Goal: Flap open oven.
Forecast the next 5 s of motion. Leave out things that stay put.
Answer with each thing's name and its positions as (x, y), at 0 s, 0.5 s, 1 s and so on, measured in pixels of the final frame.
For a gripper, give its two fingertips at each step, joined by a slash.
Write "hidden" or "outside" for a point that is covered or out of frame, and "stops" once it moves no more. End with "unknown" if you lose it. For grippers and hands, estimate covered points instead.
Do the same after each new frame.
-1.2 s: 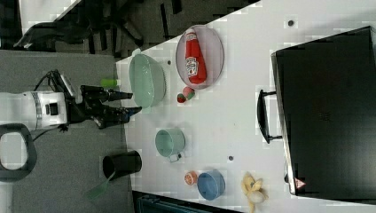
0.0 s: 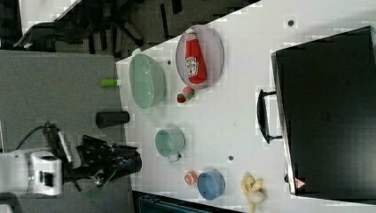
oven door with black handle: (280, 115) (280, 115) (280, 115) (280, 115) (280, 115) (280, 115) (278, 115) (274, 115) (268, 114) stops
black two-finger gripper: (139, 158)/(137, 148) (168, 144)/(164, 137) (204, 134)/(199, 129) (234, 130)/(229, 127) (252, 127)/(247, 125) (269, 123)/(264, 123) (272, 121)/(268, 121) (264, 119)/(261, 120) (254, 118)/(251, 118) (252, 119)/(250, 119) (255, 121)/(252, 121)

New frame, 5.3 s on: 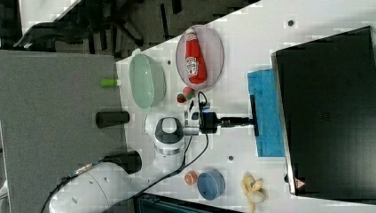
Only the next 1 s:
black two-finger gripper: (256, 122)/(253, 122) (226, 115)/(223, 113) (163, 111)/(159, 106)

